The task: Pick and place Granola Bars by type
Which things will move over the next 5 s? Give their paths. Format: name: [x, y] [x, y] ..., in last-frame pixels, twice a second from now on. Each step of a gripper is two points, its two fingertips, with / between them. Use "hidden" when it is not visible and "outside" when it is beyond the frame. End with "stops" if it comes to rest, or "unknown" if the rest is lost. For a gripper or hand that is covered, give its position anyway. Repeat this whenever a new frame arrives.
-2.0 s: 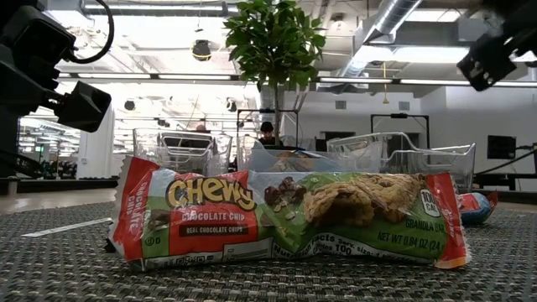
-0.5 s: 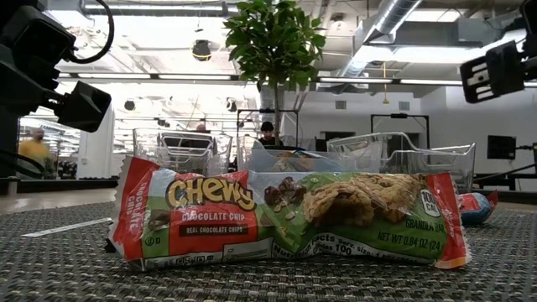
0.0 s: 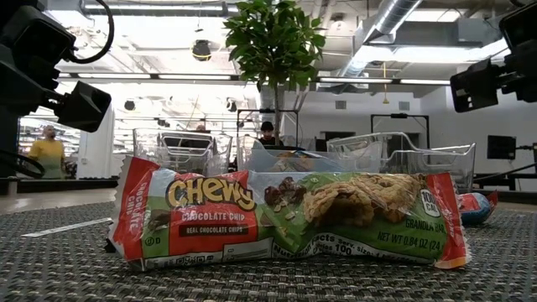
robot's left gripper: [96, 118]/[42, 101] [97, 118]/[43, 101] [103, 98]/[74, 52] [104, 101]/[75, 56] [151, 44]/[129, 12] [179, 64]/[170, 37] [166, 114]/[171, 79] [218, 139]/[243, 113] [209, 188]/[240, 177] [209, 195]/[241, 187] [211, 195]/[228, 190]

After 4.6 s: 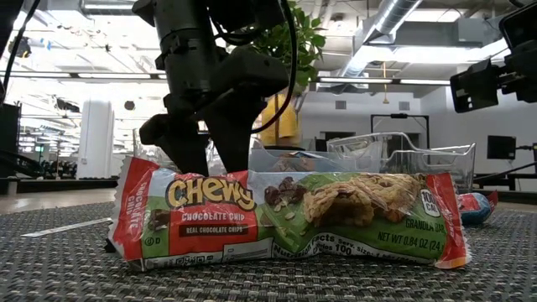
granola bar in multicolored wrapper: hidden hidden hidden hidden hidden [247, 42] [228, 25] [214, 35] [202, 61] [187, 83] [190, 104]
robot's left gripper: [209, 195]/[240, 187] [211, 196]/[225, 191] [205, 207]/[216, 205] [219, 203]/[220, 203] [235, 151]/[236, 151] [253, 62]/[253, 61] [233, 14]/[234, 13] [218, 32]/[218, 31] [200, 68]/[200, 67] [185, 85]/[185, 85] [186, 105]/[186, 105]

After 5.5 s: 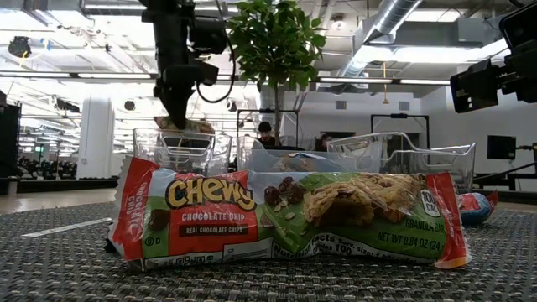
granola bar in multicolored wrapper: [185, 127] [174, 143] [173, 159] [173, 169] hidden hidden hidden hidden hidden hidden hidden
robot's left gripper: [180, 128]/[180, 128] [171, 143]/[171, 143] [171, 160]/[171, 160] [171, 160]/[172, 159] [182, 143]/[183, 142] [206, 84]/[207, 79] [217, 0]/outside outside outside [233, 19]/[225, 1] [319, 23]/[317, 9]

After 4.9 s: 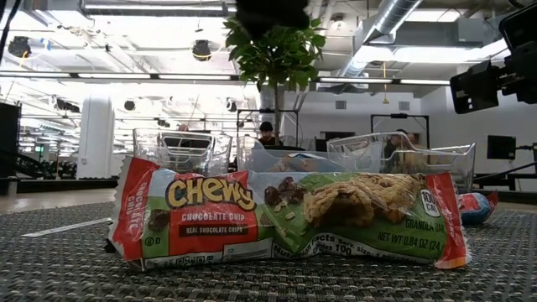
red and green chocolate chip granola bar: [289, 216] [289, 216] [289, 216] [289, 216] [289, 216] [307, 218] [315, 219] stops
blue granola bar with red ends: [413, 209] [413, 209] [413, 209] [413, 209] [413, 209] [418, 210] [422, 210] [418, 209] [410, 145] [397, 41] [372, 0]
gray woven placemat: [268, 247] [268, 247] [268, 247] [268, 247] [268, 247] [279, 249] [285, 250] stops
robot's left gripper: [305, 24]/[302, 9] [356, 27]/[357, 15] [359, 77]/[363, 66] [373, 140]/[385, 131] [360, 178]/[368, 182] [356, 208]/[362, 220] [364, 213]/[371, 223] [363, 217]/[365, 221] [372, 165]/[376, 166] [353, 60]/[356, 53] outside

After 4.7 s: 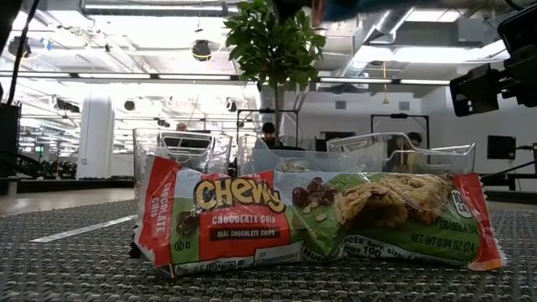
blue granola bar with red ends: [390, 0] [360, 0] [329, 1] [255, 21] [161, 54] [138, 59] [156, 78] [162, 96] [179, 114] [182, 135] [174, 150]
robot's left gripper: [351, 18]/[354, 8] outside [313, 9]/outside [227, 34]/[224, 29] [135, 65]/[131, 60] [115, 68]/[110, 63] [141, 84]/[141, 82] [146, 100]/[150, 100] [169, 117]/[173, 116] [173, 132]/[177, 132] [163, 150]/[166, 151]

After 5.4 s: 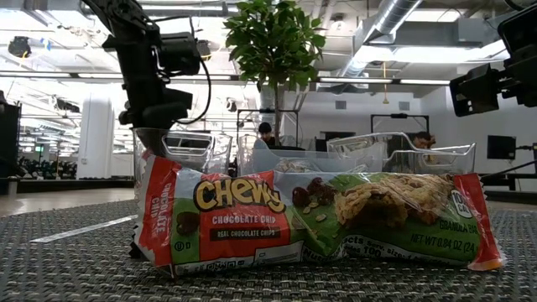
robot's left gripper: [160, 159]/[163, 160] [159, 160]/[165, 161] [176, 135]/[182, 134] [178, 83]/[178, 77] [106, 34]/[82, 11] outside [18, 57]/outside [131, 43]/outside [238, 24]/outside [264, 120]/[254, 83] [287, 210]/[280, 165]

